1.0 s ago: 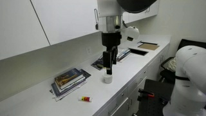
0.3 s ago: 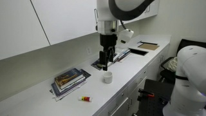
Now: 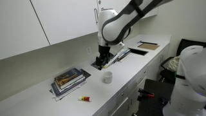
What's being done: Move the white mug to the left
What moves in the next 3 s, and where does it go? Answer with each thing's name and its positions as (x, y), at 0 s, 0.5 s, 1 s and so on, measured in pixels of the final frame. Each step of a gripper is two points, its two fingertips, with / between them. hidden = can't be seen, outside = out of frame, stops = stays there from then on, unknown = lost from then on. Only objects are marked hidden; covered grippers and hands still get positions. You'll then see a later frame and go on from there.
white mug: (108, 77) (108, 77) (108, 77) (107, 77) (106, 77) (99, 80) (93, 83)
gripper: (106, 63)/(100, 69) (108, 69)/(102, 75) (106, 73)/(101, 79) (106, 78)/(103, 82) (105, 79)/(104, 79) (95, 81)/(95, 82) (91, 86)/(90, 87)

